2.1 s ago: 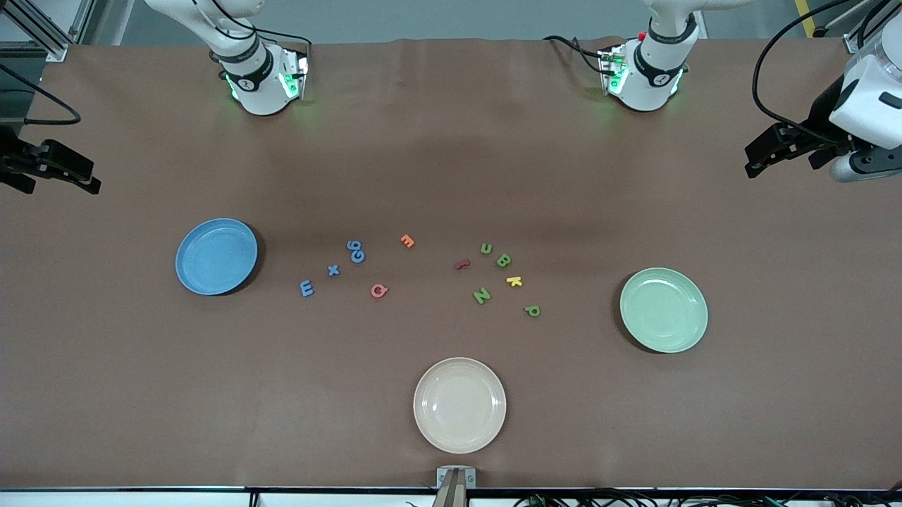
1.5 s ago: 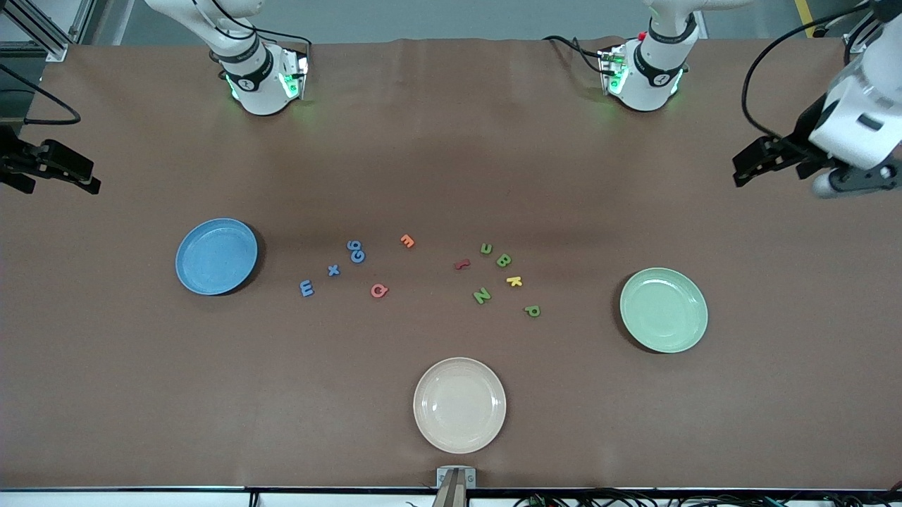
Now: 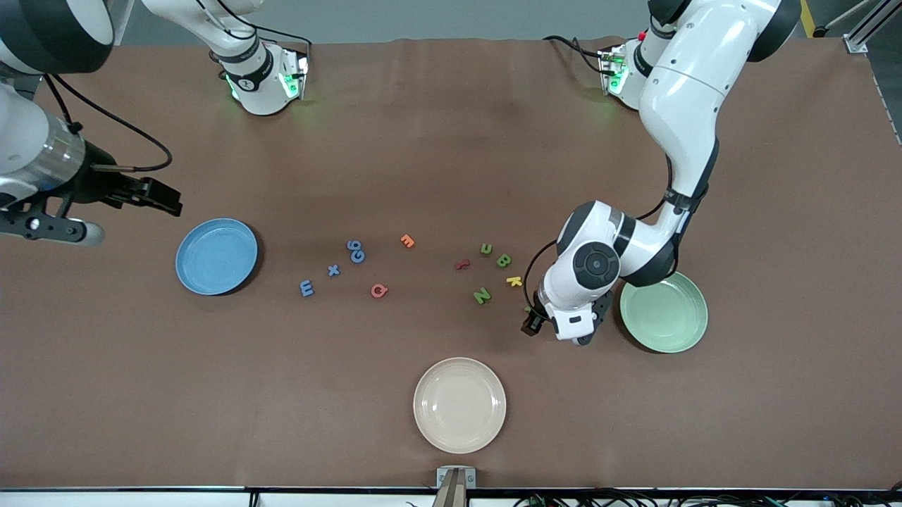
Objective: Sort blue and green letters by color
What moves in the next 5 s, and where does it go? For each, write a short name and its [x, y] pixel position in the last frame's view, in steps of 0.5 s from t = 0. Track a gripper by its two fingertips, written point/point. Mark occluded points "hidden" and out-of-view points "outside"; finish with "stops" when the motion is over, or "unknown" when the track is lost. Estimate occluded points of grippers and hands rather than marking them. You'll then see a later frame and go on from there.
robot's left gripper: [527, 325]/[543, 297] [527, 324]/[539, 300] [526, 320]/[532, 308] [568, 321]/[574, 310] [648, 318]/[656, 309] [651, 318]/[667, 302] [585, 320]/[610, 291] [504, 318]/[521, 293] [467, 306]/[483, 282] [471, 307]/[487, 284] [475, 304]/[484, 292]
robot's right gripper: [126, 204]/[178, 210] [164, 212]/[216, 220] [203, 211]/[250, 219] [245, 229]/[283, 248] [278, 252]/[302, 280] [289, 271]/[309, 296] [297, 279]/[314, 301] [301, 279]/[316, 300] [303, 281]/[316, 297] [303, 285]/[313, 296] [286, 278]/[297, 289]

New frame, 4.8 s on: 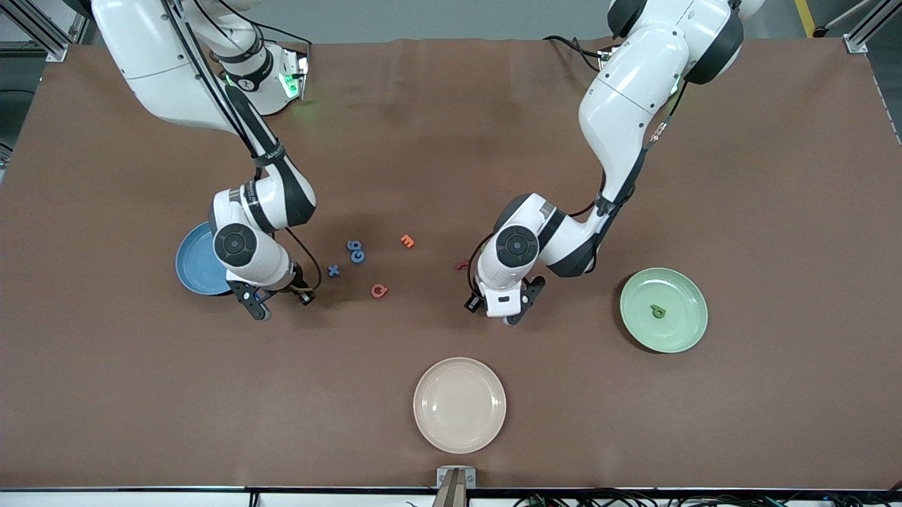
robot's left gripper: [472, 304]/[486, 285] [500, 317]/[507, 306] [595, 322]/[604, 311] [665, 309]/[675, 300] [660, 307]/[683, 292] [556, 284]/[588, 262] [490, 271]/[513, 249] [498, 272]/[516, 248] [493, 272]/[509, 252] [497, 272]/[505, 262] [536, 297]/[544, 286]
robot's right gripper: [300, 283]/[310, 295] [237, 270]/[252, 279] [203, 261]/[219, 263] [201, 250]/[217, 250] [205, 244]/[226, 244] [199, 240]/[234, 243] [254, 237]/[284, 253] [303, 240]/[325, 266] [325, 255]/[343, 280] [318, 263]/[333, 283] [323, 263]/[338, 283]

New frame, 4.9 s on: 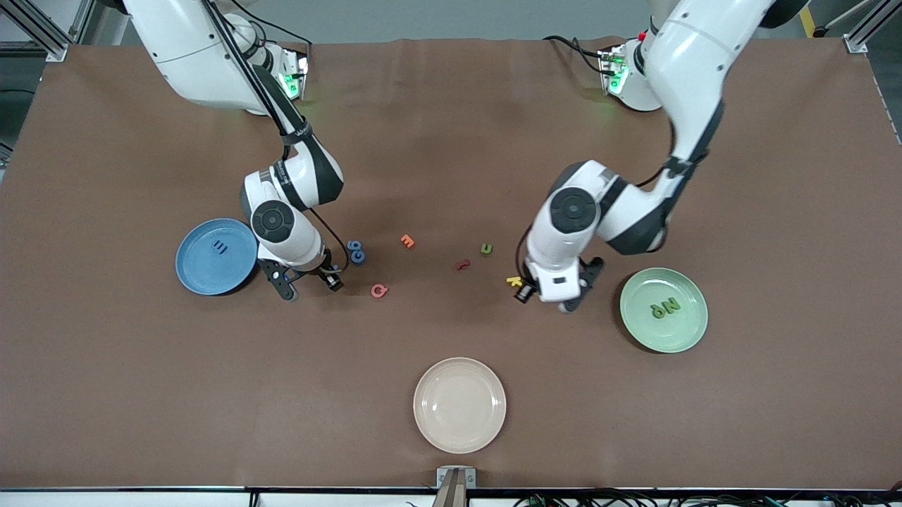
robot's left gripper: [527, 295]/[534, 284] [630, 313]/[640, 302] [654, 315]/[671, 298] [579, 306]/[605, 278] [500, 276]/[517, 244] [492, 272]/[503, 242] [482, 262]/[493, 235] [482, 255]/[487, 244] [527, 287]/[534, 276] [616, 304]/[625, 293] [669, 309]/[679, 298]
robot's right gripper: [323, 263]/[338, 283] [327, 265]/[340, 282] [332, 271]/[338, 279] [327, 270]/[334, 277] [276, 266]/[286, 271] [224, 262]/[235, 263] [217, 260]/[228, 260] [219, 260]/[231, 260] [214, 261]/[249, 258] [260, 261]/[296, 251] [306, 257]/[340, 242]

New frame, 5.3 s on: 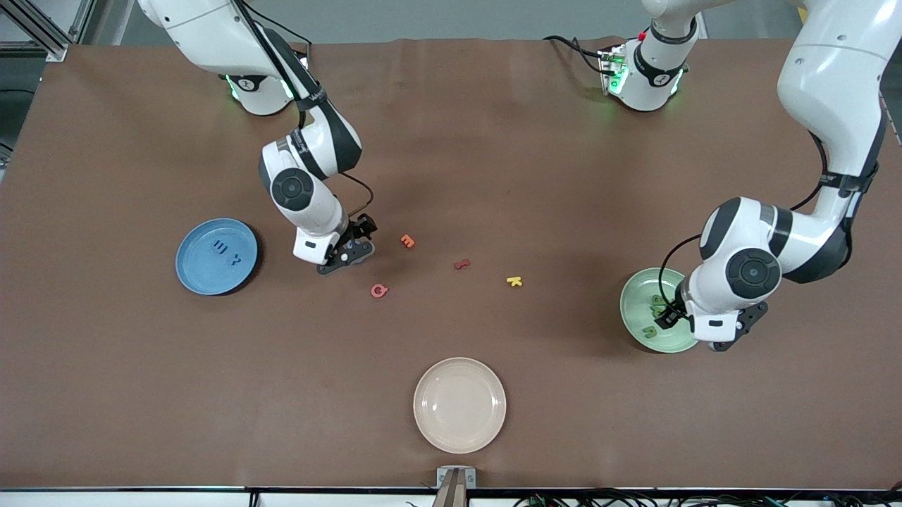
robot's left gripper: [664, 316]/[685, 293] [680, 308]/[721, 282] [722, 277]/[776, 260] [746, 211]/[808, 201] [757, 192]/[819, 180] [746, 180]/[807, 170] [741, 176]/[800, 167] [735, 172]/[795, 164] [727, 173]/[787, 168] [734, 175]/[795, 169] [745, 182]/[804, 175]
robot's right gripper: [334, 253]/[366, 237] [342, 261]/[372, 246] [345, 261]/[371, 248] [349, 261]/[367, 253] [353, 260]/[365, 254] [324, 264]/[337, 258] [259, 268]/[271, 262] [226, 253]/[238, 247] [224, 249]/[236, 244] [217, 252]/[243, 240] [252, 249]/[286, 241]

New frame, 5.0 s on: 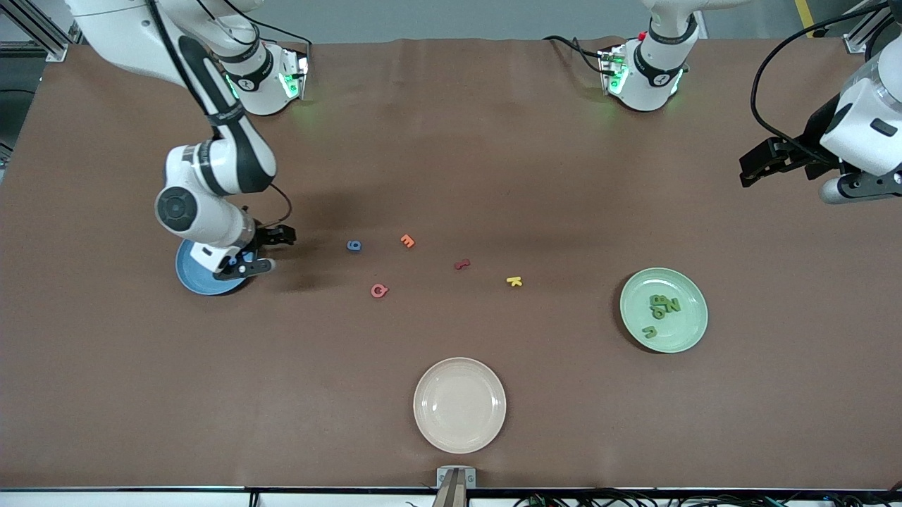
small round blue letter: [354, 245] [354, 245] [354, 245] [354, 245] [354, 245] hidden hidden hidden hidden [206, 276] [207, 277]
robot's left gripper: [744, 182]/[804, 175] [750, 181]/[810, 173] [763, 181]/[823, 174] [753, 189]/[812, 182] [751, 175]/[811, 169] [739, 166]/[800, 162] [742, 164]/[802, 159] [743, 159]/[804, 154] stops
robot's right gripper: [255, 249]/[290, 241] [309, 240]/[344, 238] [336, 242]/[368, 242] [345, 244]/[368, 244] [351, 245]/[364, 245] [343, 249]/[357, 250] [275, 259]/[289, 257] [211, 266]/[225, 263] [194, 272]/[209, 270] [193, 274]/[210, 271] [165, 272]/[204, 265]

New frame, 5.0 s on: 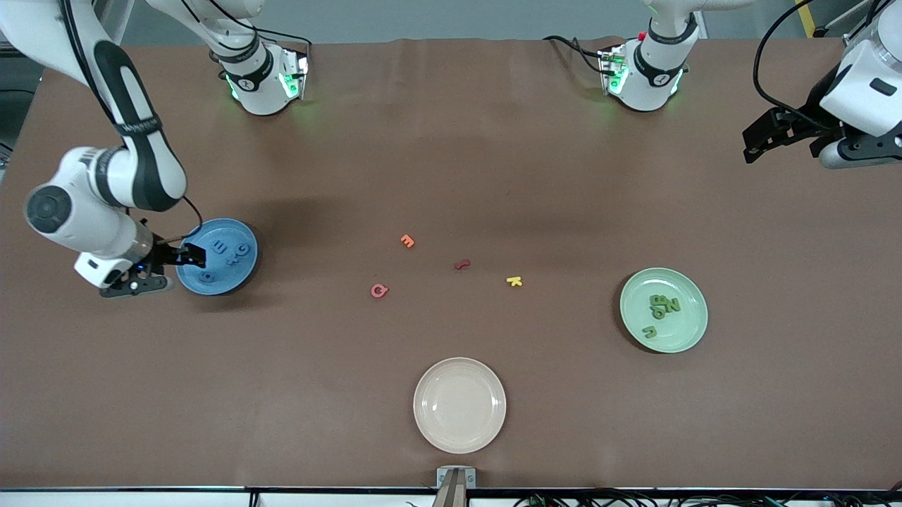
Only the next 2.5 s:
robot's right gripper: [163, 271]/[201, 264] [113, 236]/[159, 233] [68, 198]/[124, 198] [36, 187]/[96, 188] [37, 187]/[97, 188] [42, 180]/[102, 180]

